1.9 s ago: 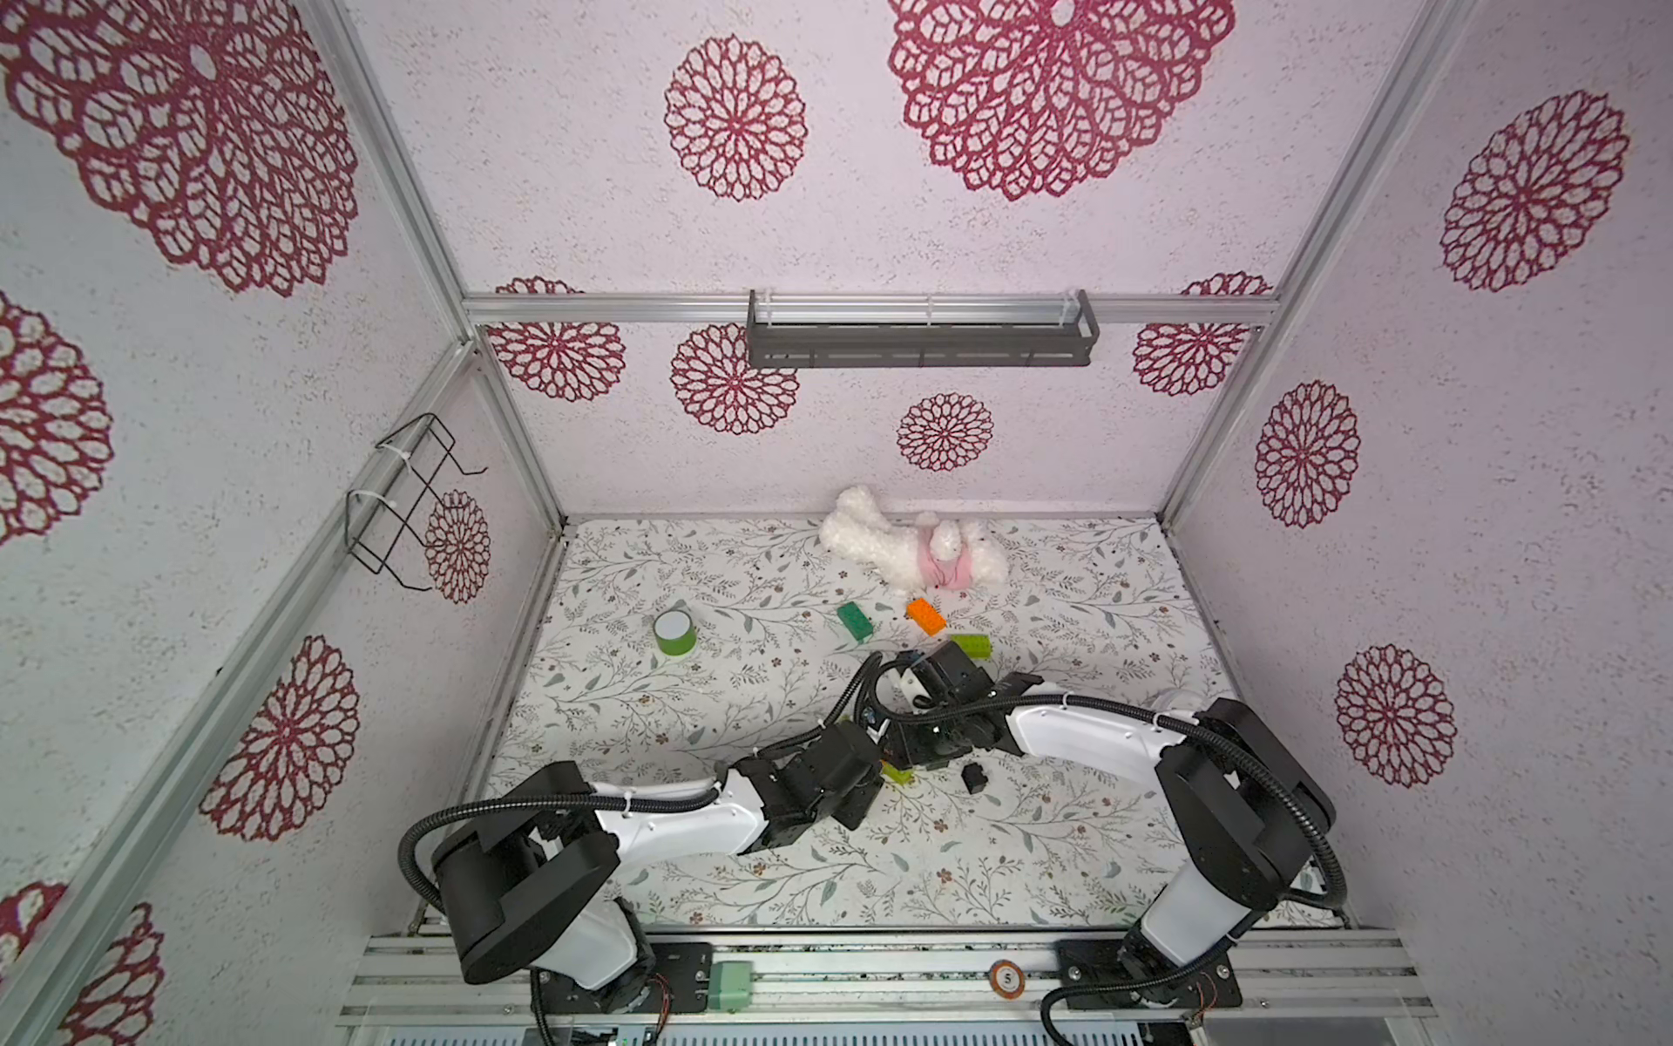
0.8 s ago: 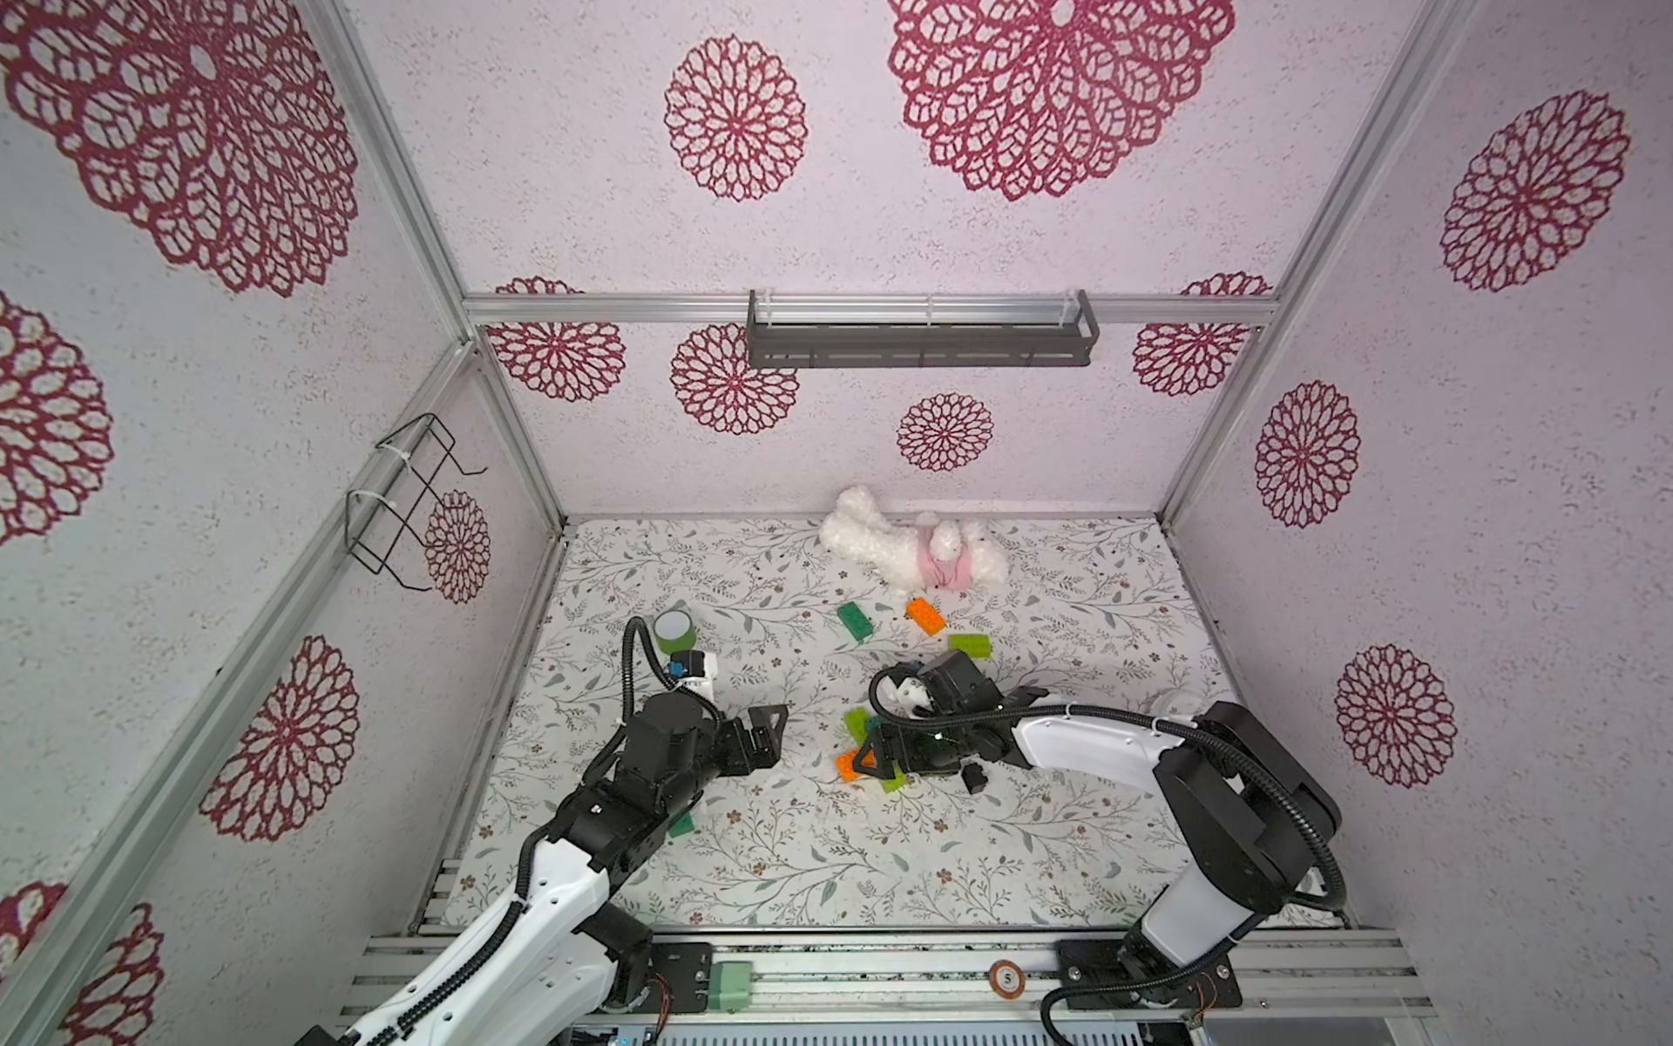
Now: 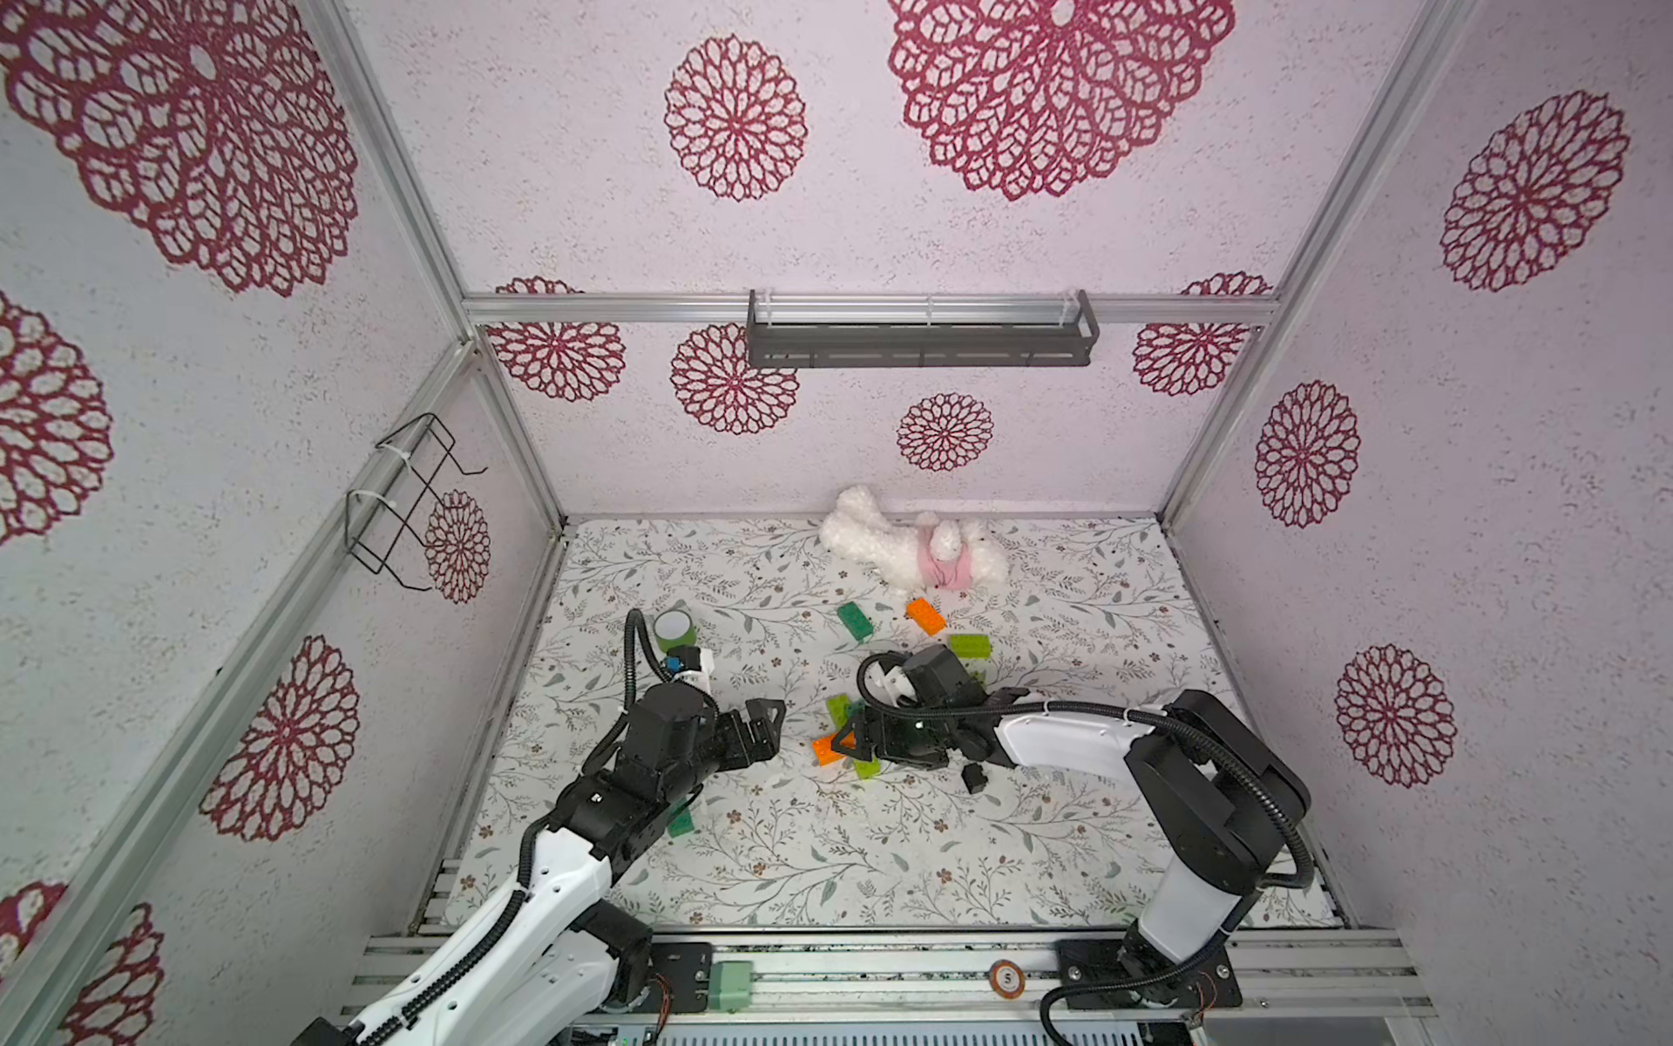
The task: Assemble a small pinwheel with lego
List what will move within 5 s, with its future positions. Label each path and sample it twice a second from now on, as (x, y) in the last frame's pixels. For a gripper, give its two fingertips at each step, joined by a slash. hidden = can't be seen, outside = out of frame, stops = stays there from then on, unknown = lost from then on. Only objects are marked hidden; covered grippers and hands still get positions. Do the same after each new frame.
dark green lego brick: (680, 821) hidden hidden hidden hidden hidden hidden (741, 740) (816, 753) hidden hidden
robot's left gripper: (723, 718)/(782, 706) (652, 799)/(709, 754) (655, 845)/(703, 809) (661, 842)/(703, 817) (670, 834)/(704, 815) (672, 836)/(698, 820) (697, 803)/(720, 791) (733, 771)/(757, 767) (798, 780)/(821, 786) stops

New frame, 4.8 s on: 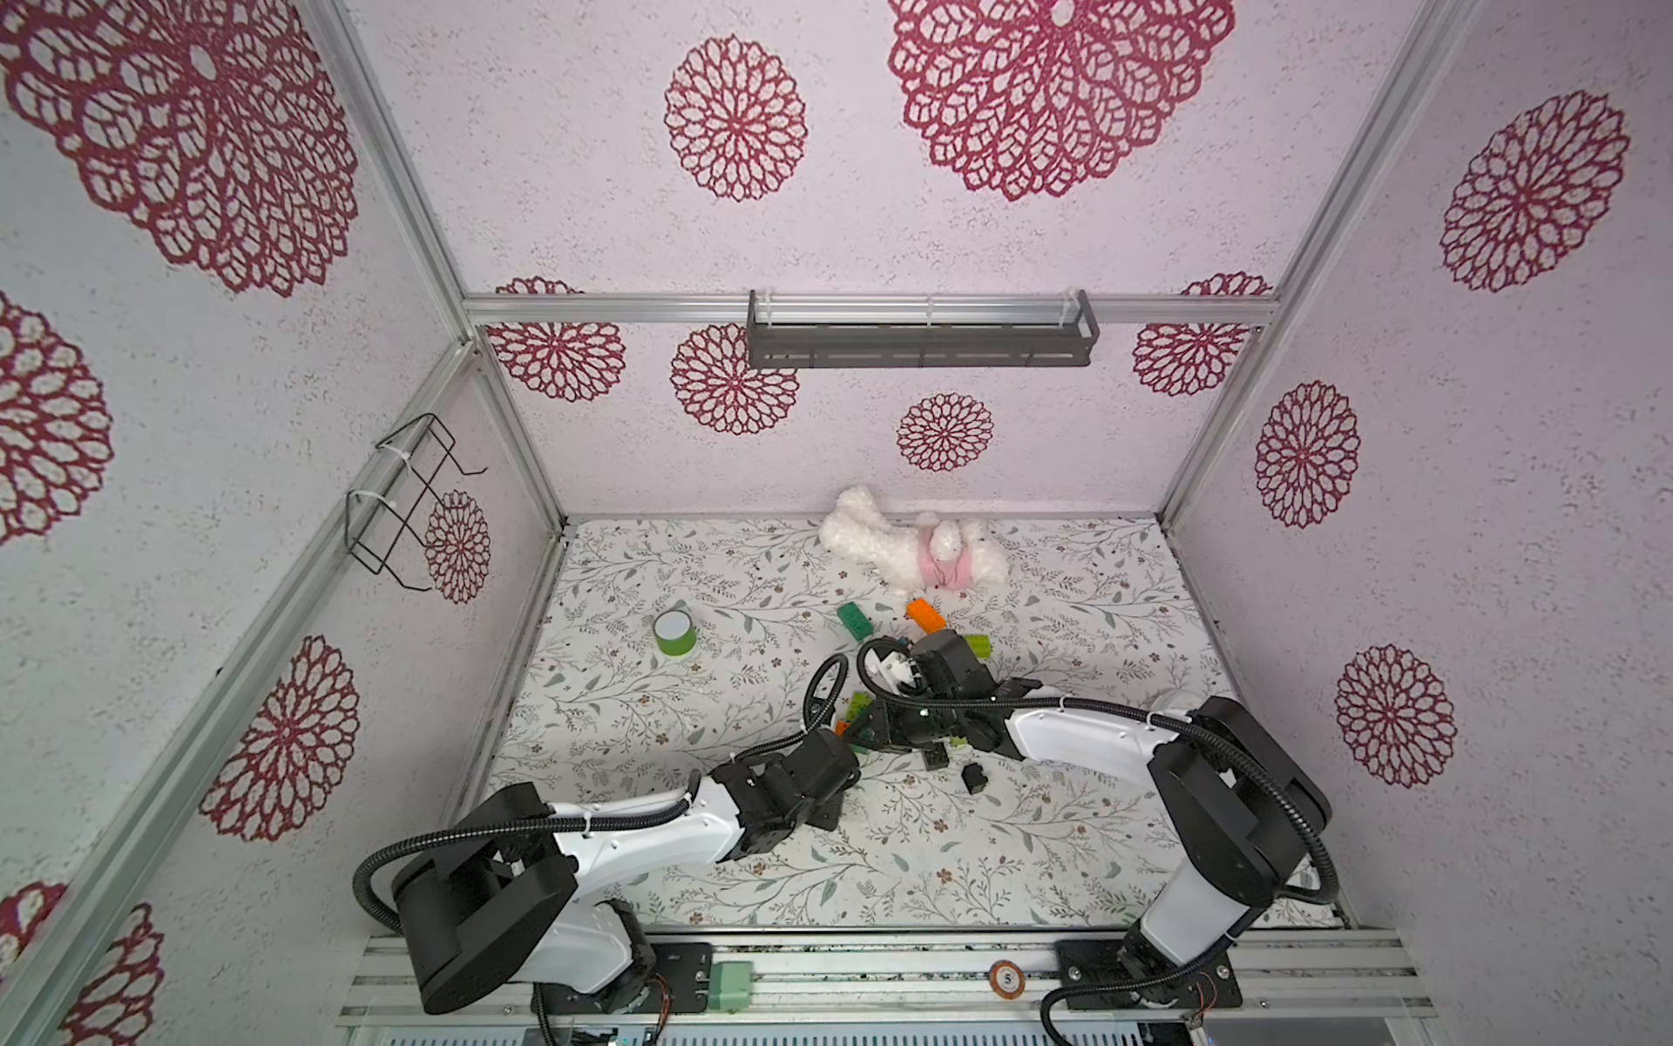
robot's left gripper: (810, 776)/(833, 783) (809, 779)/(832, 786) (813, 777)/(836, 785) (817, 776)/(840, 783) (816, 775)/(839, 783) (810, 768)/(851, 781) (772, 748)/(840, 759) (729, 722)/(788, 715) stops
robot's right gripper: (844, 735)/(848, 735) (836, 735)/(840, 736) (835, 742)/(838, 742) (837, 741)/(840, 742) (835, 741)/(838, 741) (832, 741)/(836, 741) (827, 713)/(848, 713) (901, 727)/(941, 726) stops

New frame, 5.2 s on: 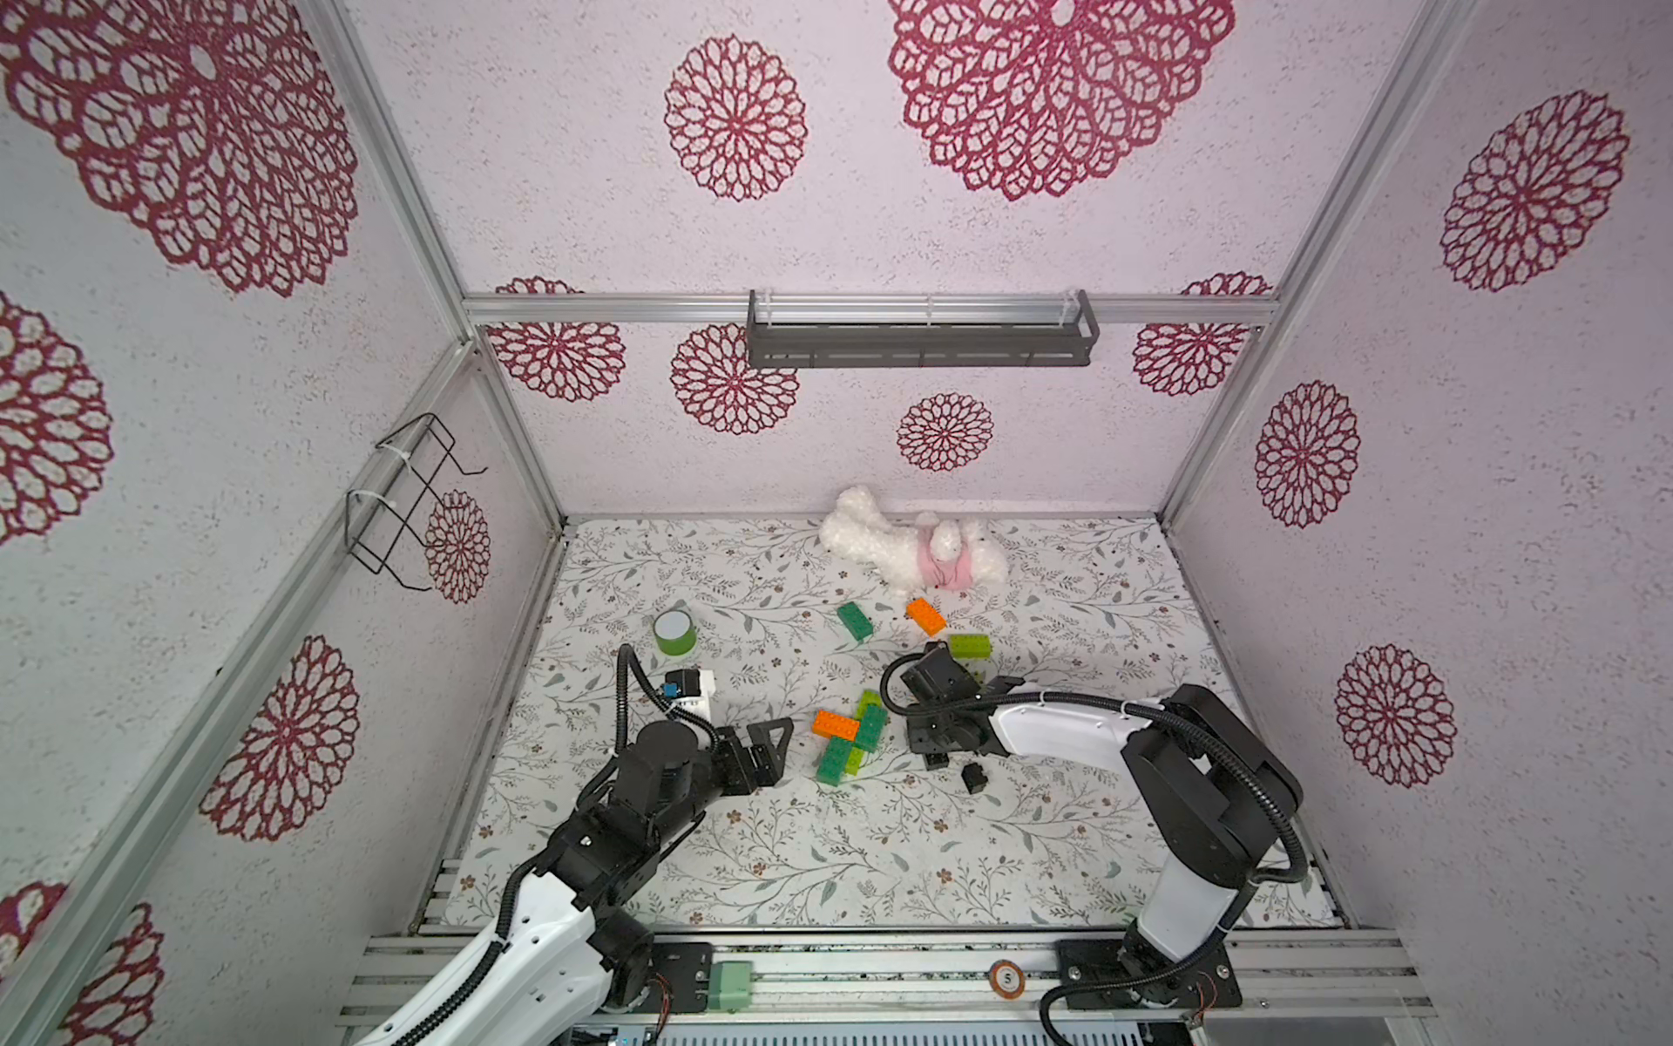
orange lego brick: hidden hidden (911, 698) (904, 729) (884, 764) (877, 767) (871, 764) (868, 760) stops
robot's left gripper: (734, 731)/(790, 723) (734, 731)/(790, 723) (742, 728)/(796, 719) (764, 734)/(816, 726) (821, 735)/(840, 733) (833, 753)/(844, 752) (837, 751)/(847, 750) (842, 752)/(853, 751) stops
robot's right gripper: (915, 727)/(941, 726) (916, 725)/(936, 724) (903, 691)/(921, 686) (910, 764)/(922, 748) (885, 795)/(897, 778) (877, 785)/(888, 768) (881, 791)/(891, 773) (874, 784)/(884, 767) stops

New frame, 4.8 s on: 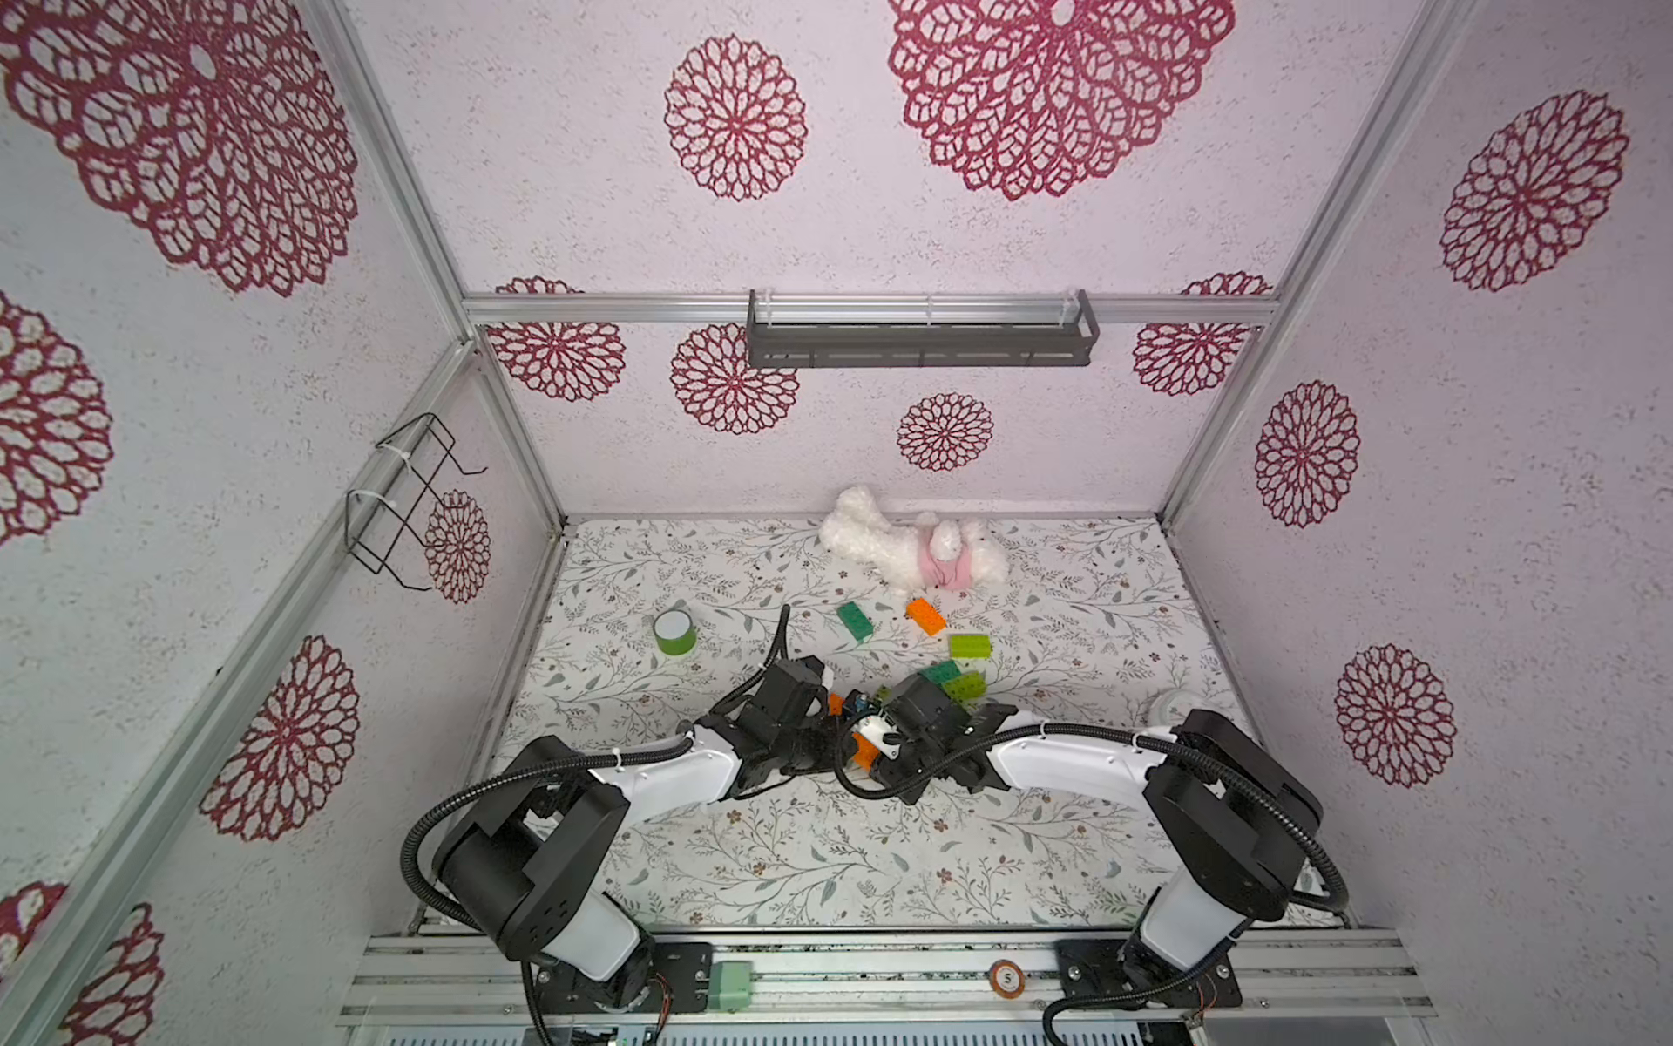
robot's left gripper: (851, 747)/(856, 747) (849, 744)/(854, 743) (852, 742)/(856, 741) (849, 741)/(854, 739) (843, 738)/(847, 736) (830, 750)/(834, 747) (846, 719)/(853, 716) stops
robot's right gripper: (872, 775)/(883, 759) (870, 770)/(881, 754) (872, 768)/(883, 752) (868, 769)/(884, 747) (882, 757)/(900, 737) (886, 752)/(903, 733) (898, 719)/(918, 706) stops

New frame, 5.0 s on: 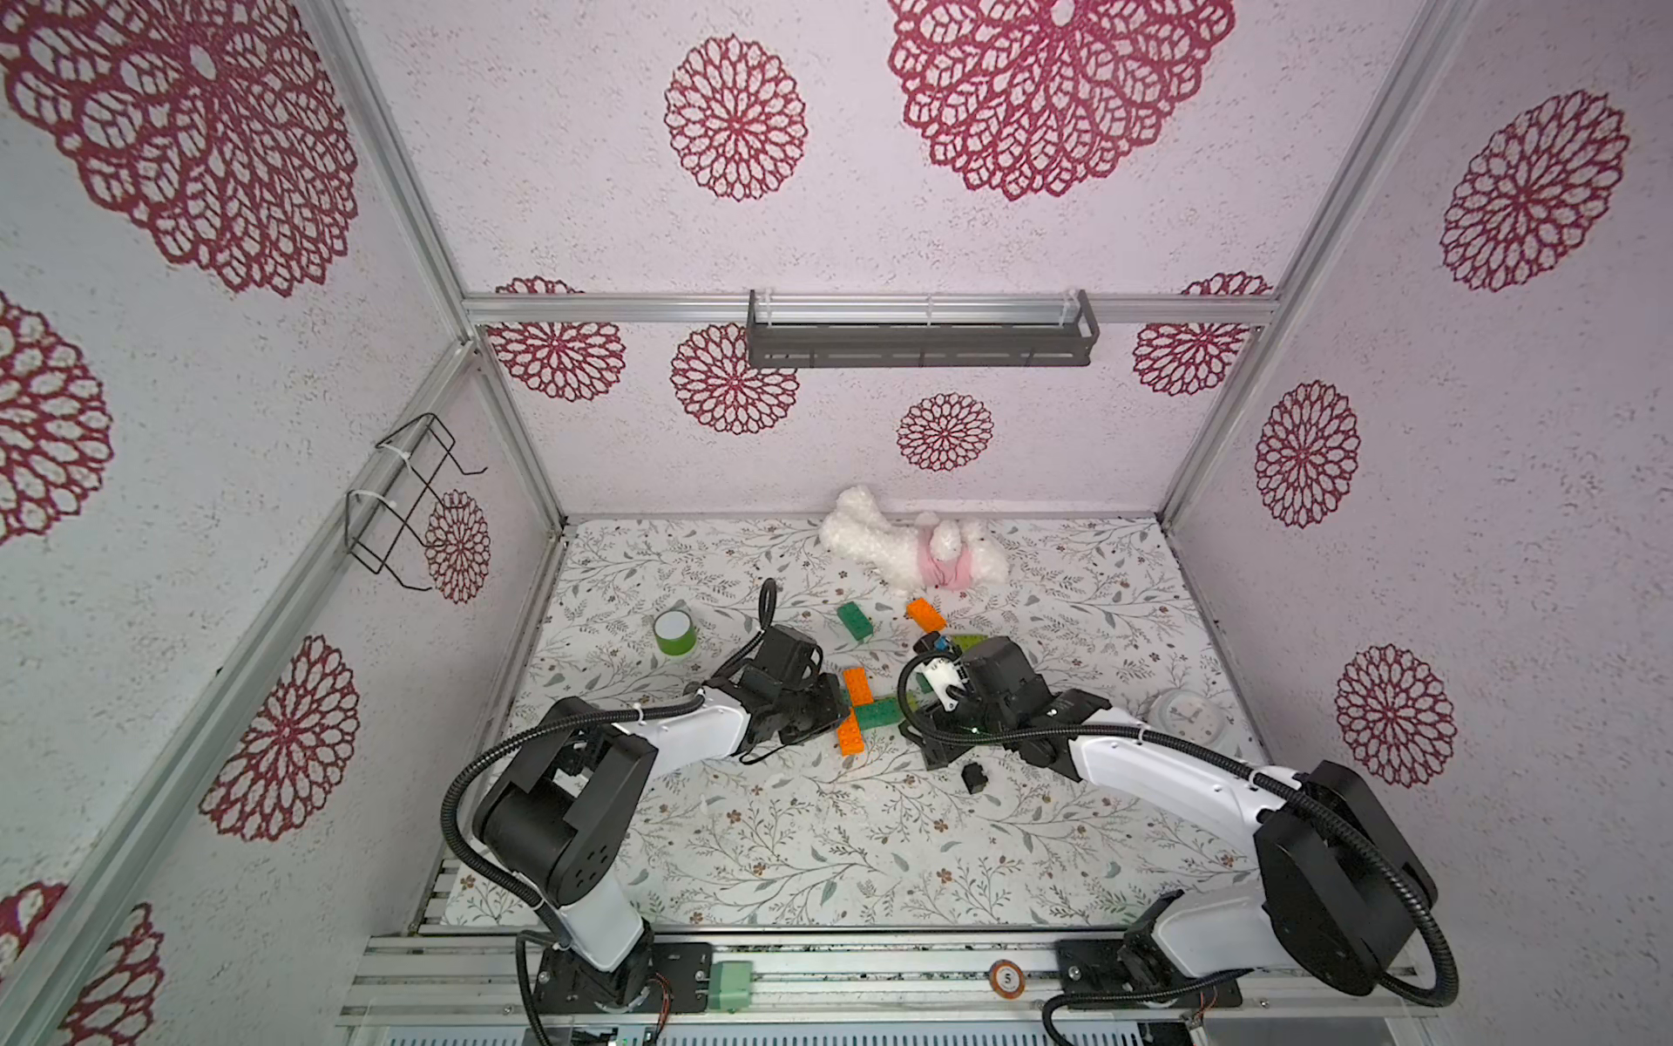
robot's left gripper: (842, 713)/(845, 711) (852, 705)/(854, 703) (826, 631)/(855, 626) (746, 651)/(806, 650) (777, 669)/(831, 674) (778, 677)/(831, 683) (774, 676)/(827, 681) (768, 676)/(823, 680) (756, 678)/(811, 679) (727, 724)/(782, 725) (744, 731)/(796, 746)
robot's right gripper: (901, 727)/(920, 716) (901, 727)/(923, 715) (902, 700)/(951, 679) (940, 689)/(996, 683) (956, 746)/(1004, 747) (924, 750)/(965, 743) (920, 756)/(951, 750) (923, 755)/(946, 750) (919, 748)/(937, 744) (868, 691)/(887, 687) (849, 698)/(867, 694)

